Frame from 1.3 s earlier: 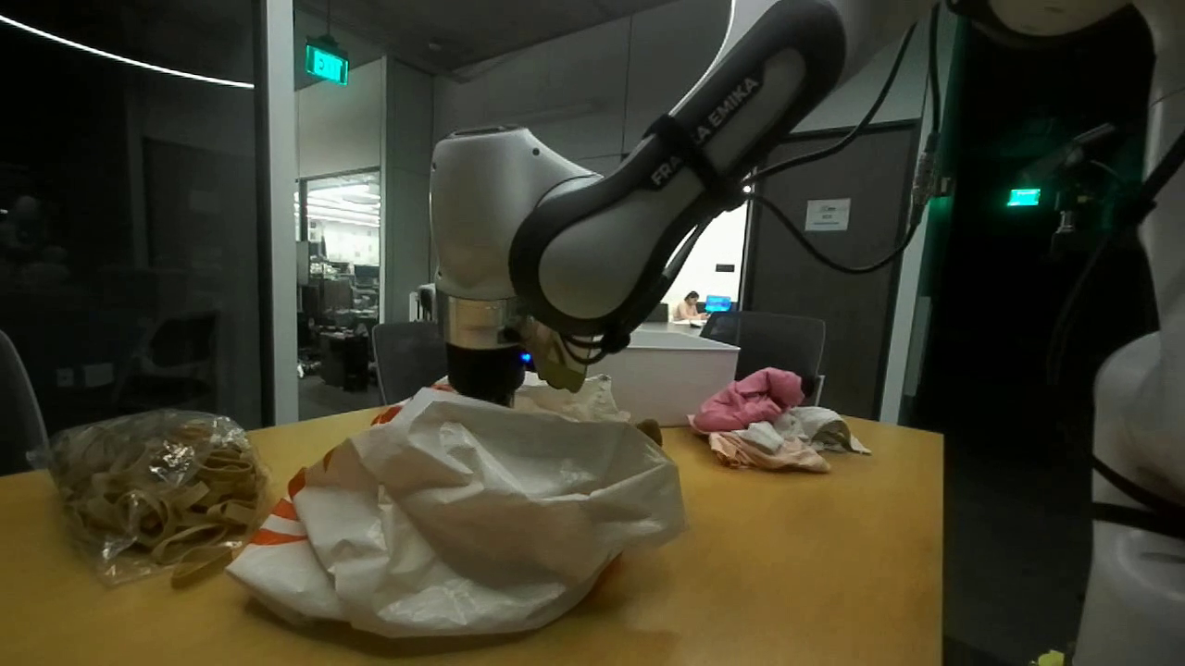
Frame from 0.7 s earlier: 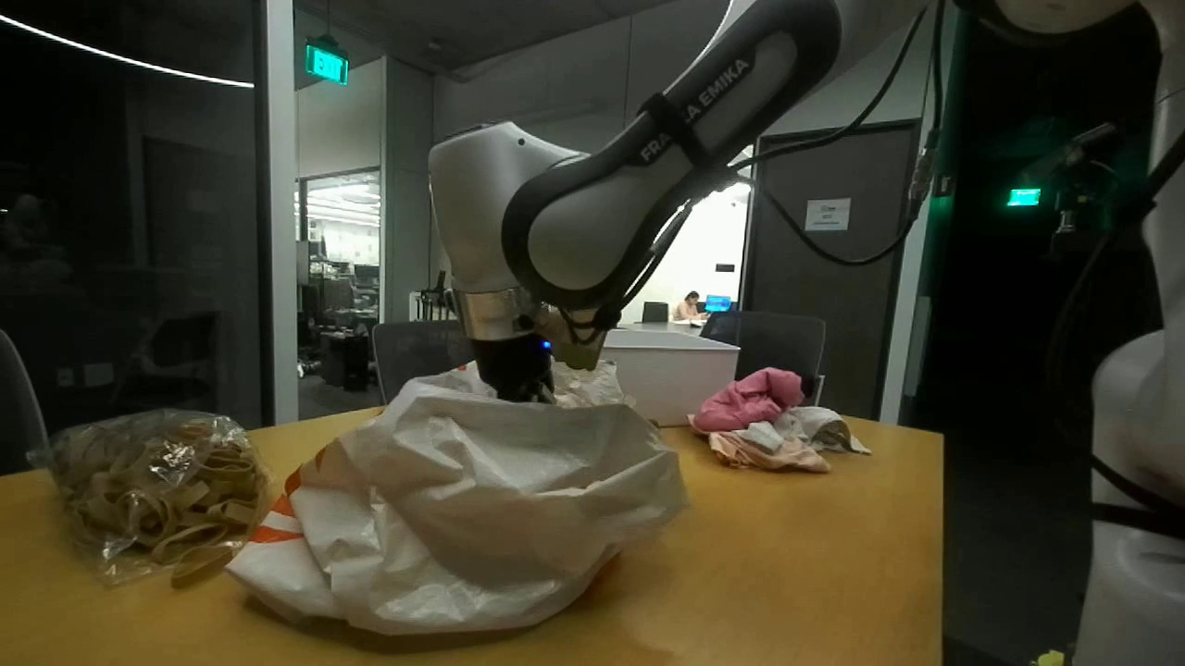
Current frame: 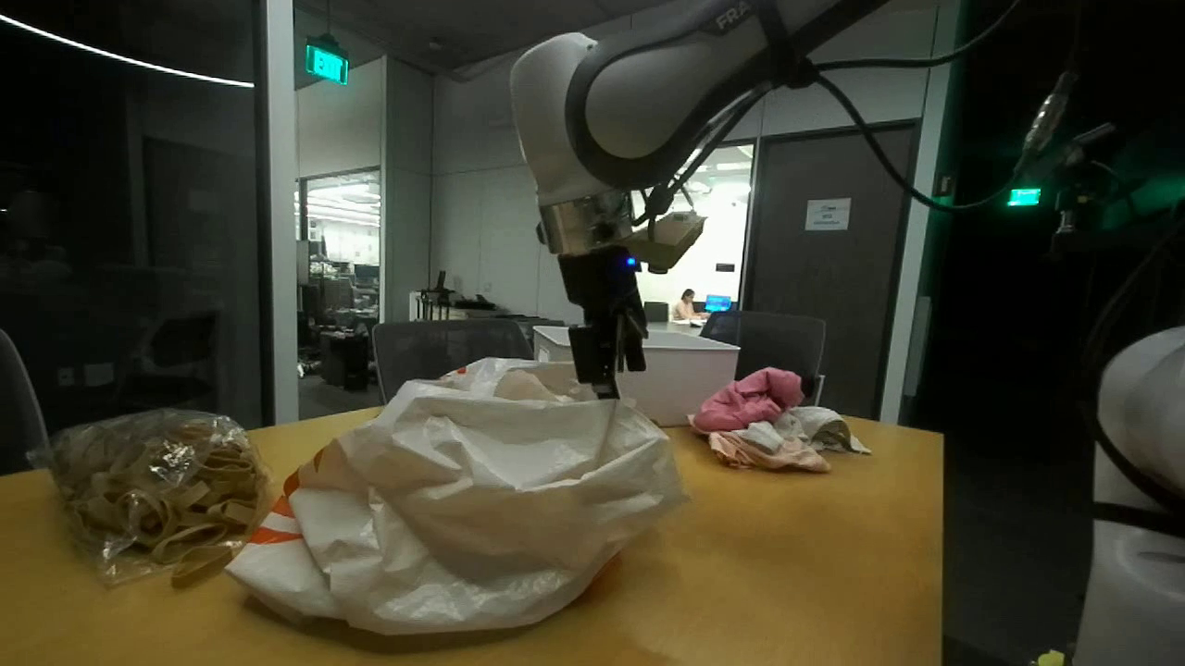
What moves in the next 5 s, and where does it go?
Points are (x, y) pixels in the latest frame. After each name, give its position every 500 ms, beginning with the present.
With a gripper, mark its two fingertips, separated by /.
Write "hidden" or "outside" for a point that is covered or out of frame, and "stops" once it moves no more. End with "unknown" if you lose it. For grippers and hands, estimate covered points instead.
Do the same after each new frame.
brown plush toy: hidden hidden hidden hidden hidden hidden (641, 422) (704, 405) (721, 401) (682, 388) (636, 398)
gripper: (635, 370)/(613, 407) (685, 343)/(651, 365) (673, 365)/(634, 379) (629, 397)/(591, 412) (611, 432)/(574, 442) (605, 441)/(590, 445) (636, 421)/(630, 423) (706, 401)/(701, 406) (719, 395)/(716, 401) (677, 370)/(675, 378) (627, 396)/(624, 405)

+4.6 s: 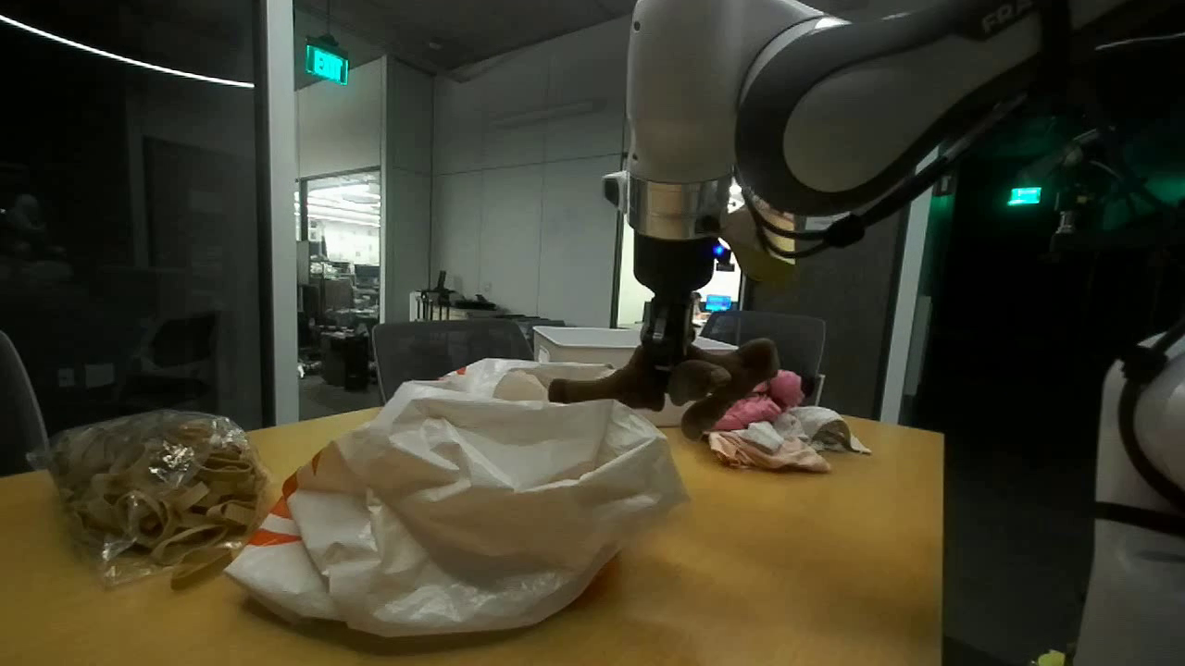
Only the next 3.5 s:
brown plush toy: (674, 385) (627, 401) (579, 428) (549, 448) (532, 461) stops
gripper: (666, 371)/(664, 379) (614, 399)/(611, 409) (555, 410)/(552, 420) (527, 446)/(524, 455) (523, 442)/(514, 467) (568, 385)/(542, 434) (626, 343)/(596, 385) (665, 329)/(643, 363)

